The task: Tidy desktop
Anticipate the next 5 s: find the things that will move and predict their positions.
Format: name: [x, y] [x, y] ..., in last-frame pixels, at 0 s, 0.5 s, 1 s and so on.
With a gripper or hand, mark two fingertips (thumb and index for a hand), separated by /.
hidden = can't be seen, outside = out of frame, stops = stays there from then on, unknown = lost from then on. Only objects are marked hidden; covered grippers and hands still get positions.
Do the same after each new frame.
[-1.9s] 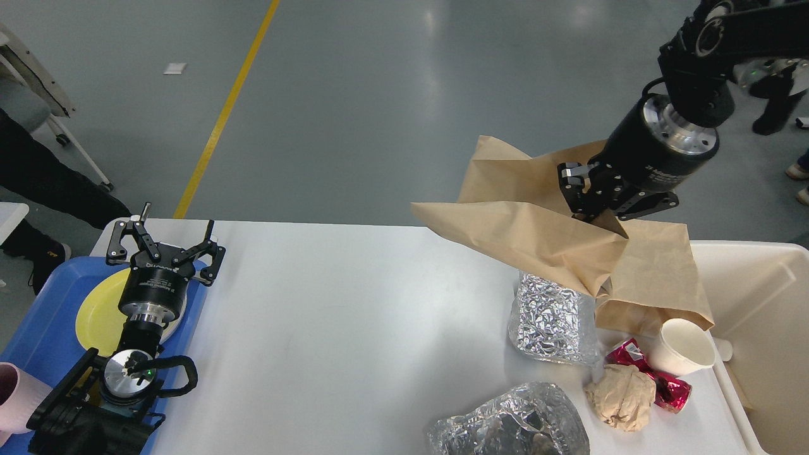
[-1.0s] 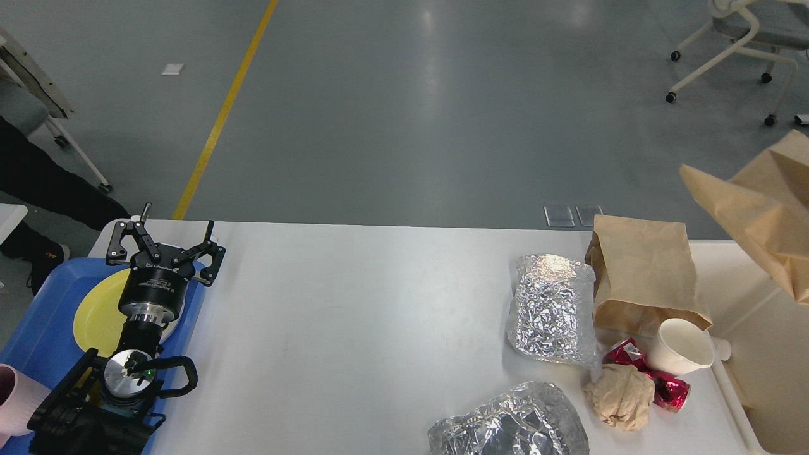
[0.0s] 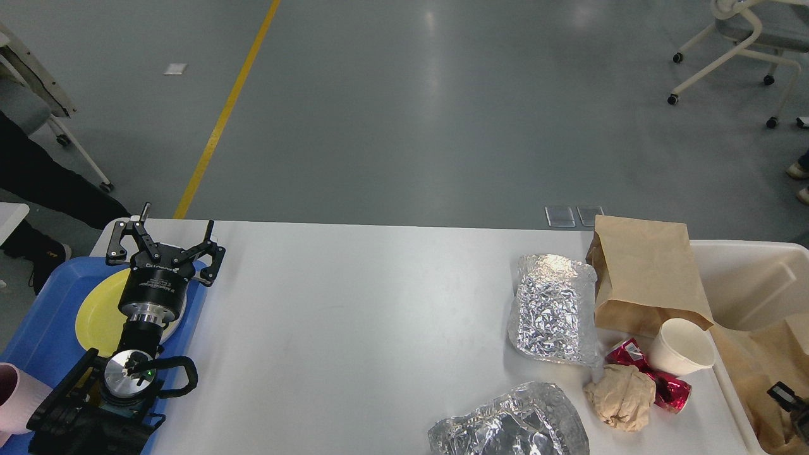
large crumpled brown paper bag: [777, 382] [773, 394] [769, 406] [766, 415] stops
robot's right gripper: [793, 417]/[793, 417] [765, 391]/outside [769, 390]/outside [790, 301]/outside [629, 216]/[698, 215] [595, 274]/[662, 270] [648, 283]/[711, 299] [689, 342]/[744, 367] [686, 357]/[712, 369] [688, 373]/[688, 373] [694, 363]/[694, 363]

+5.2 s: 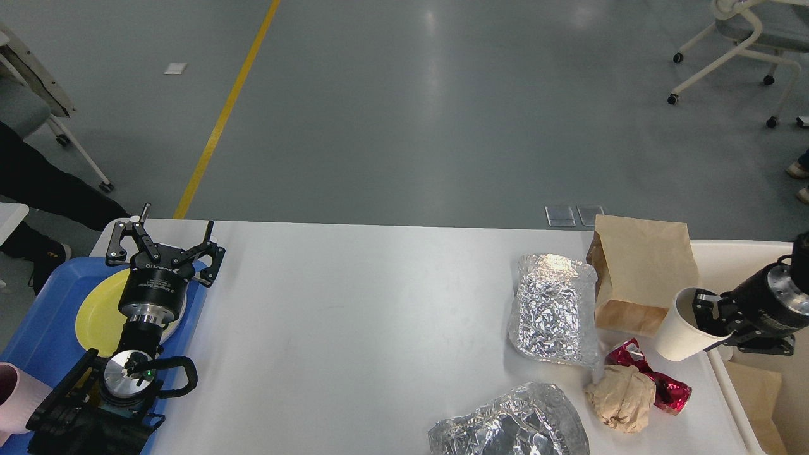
white paper cup: [689, 325] hidden hidden hidden [786, 397] [771, 407] [762, 422] stops
robot's right gripper: [700, 347]/[700, 347] [767, 325]/[767, 325] outside outside [805, 410]/[805, 410] [773, 395]/outside [778, 383]/outside [750, 306]/outside [624, 239]/[697, 238] [577, 270]/[656, 262] [546, 380]/[609, 381]

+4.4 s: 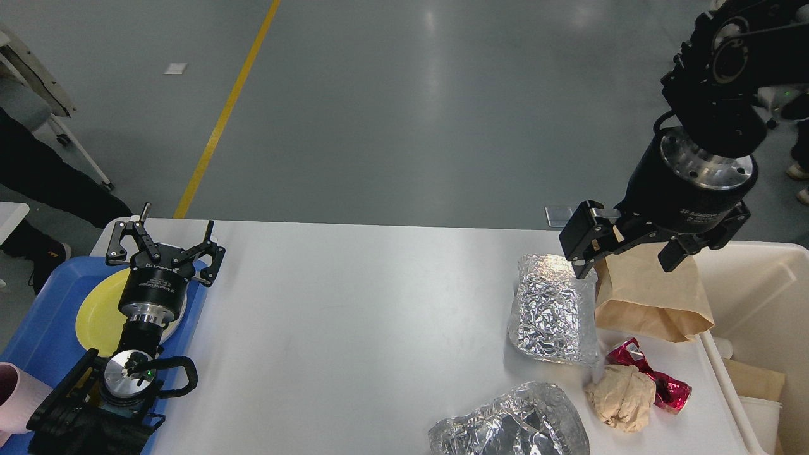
large open foil tray: [511, 432] [511, 432] [511, 432] [511, 432] [524, 426] [511, 423] [520, 335] [577, 257] [660, 242] [794, 274] [789, 353]
person's hand: outside outside outside outside [40, 56]/[42, 68] outside [20, 101]/[13, 115] [18, 101]/[9, 115] [49, 82]/[39, 94] [98, 76]/[89, 88] [73, 90]/[65, 101]
robot's right gripper: [579, 272]/[658, 264] [552, 372]/[616, 371] [553, 421]/[607, 414] [558, 439]/[591, 435] [578, 442]/[578, 442] [574, 442]/[574, 442] [574, 406]/[574, 406] [673, 286]/[673, 286] [769, 273]/[769, 273] outside outside

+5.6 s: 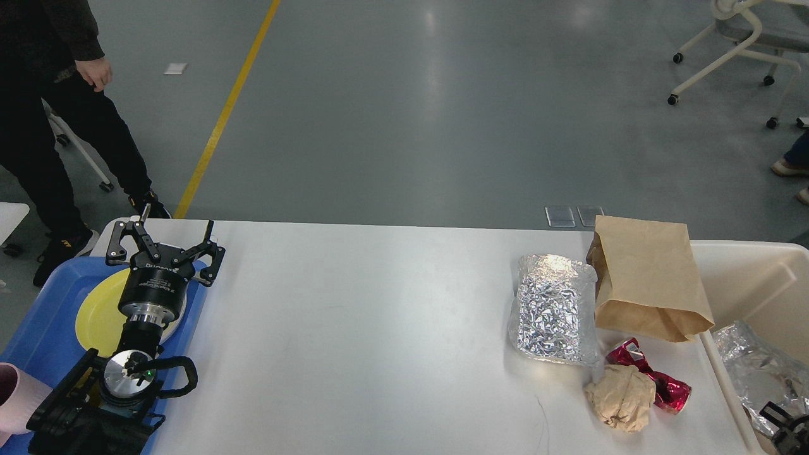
crinkled foil tray: [554, 310] [554, 310] [554, 310] [554, 310] [554, 310] [554, 310] [554, 310] [554, 310] [539, 305] [517, 311] [534, 287]
person's hand: [110, 78]/[100, 91] [102, 80]/[91, 95] [74, 86]/[63, 100] [41, 92]/[30, 105] [80, 77]/[71, 91] [84, 70]/[75, 84] [84, 64]/[76, 77] [96, 53]/[91, 66] [101, 51]/[96, 63] [68, 71]/[58, 83] [54, 80]/[44, 93]
robot's right gripper: [776, 416]/outside [787, 386]/outside [794, 316]/outside [671, 244]/[746, 255] [608, 255]/[679, 260] [528, 263]/[582, 271] [480, 302]/[522, 310] [507, 315]/[519, 318] [507, 324]/[507, 324] [481, 344]/[481, 344] [472, 322]/[472, 322]

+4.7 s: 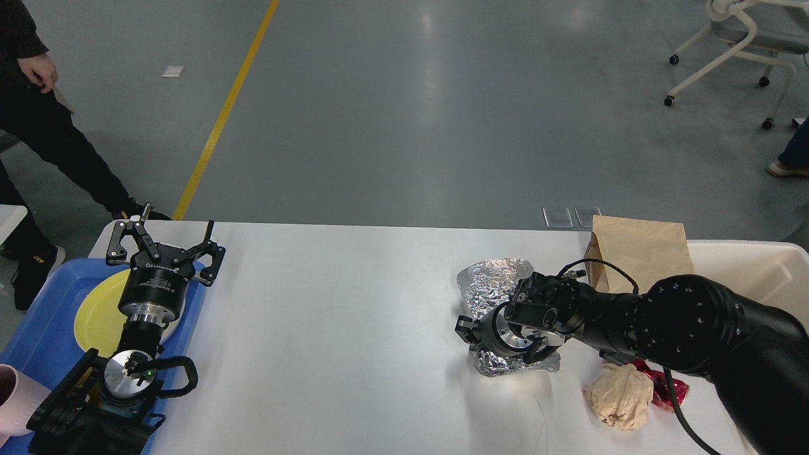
crinkled foil tray: [506, 317] [558, 260] [651, 216] [765, 190] hidden hidden [784, 375] [764, 394] [759, 398] stops
person's hand: [54, 80]/[44, 92] [54, 81]/[43, 93] [56, 79]/[45, 92] [69, 67]/[62, 81] [106, 35]/[102, 48] [94, 28]/[87, 40] outside outside outside outside outside
robot's right gripper: [472, 350]/[472, 350] [491, 305]/[491, 305] [616, 252]/[616, 252] [721, 217]/[721, 217] outside [763, 364]/[763, 364] [723, 381]/[763, 408] [737, 366]/[788, 399] [765, 292]/outside [651, 220]/[720, 231] [596, 254]/[678, 254]

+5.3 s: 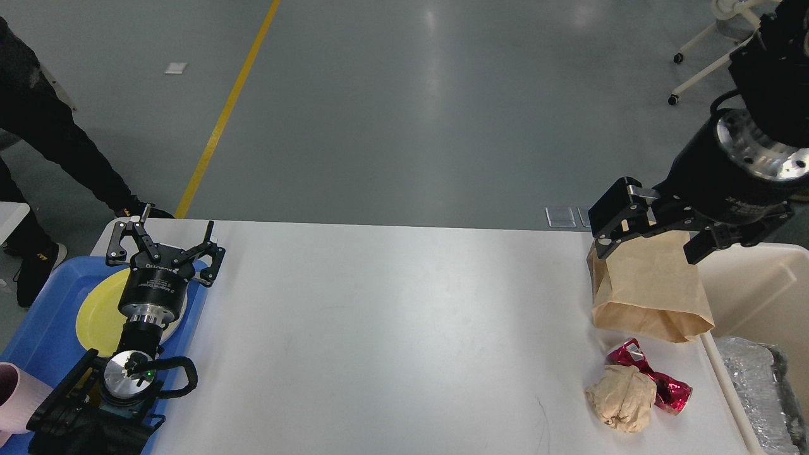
crumpled brown paper ball: [622, 397] [622, 397] [622, 397] [622, 397] [622, 397] [622, 400] [618, 409] [642, 397] [687, 357] [720, 301] [772, 278]
robot's right gripper: [601, 253]/[683, 255] [607, 287]/[682, 295] [632, 321]/[702, 343] [652, 354]/[716, 382] [604, 383]/[656, 417] [598, 375]/[645, 409] [605, 407]/[608, 409] [602, 416]/[602, 416] [668, 348]/[668, 348] [687, 282]/[687, 282] [791, 279]/[791, 279]

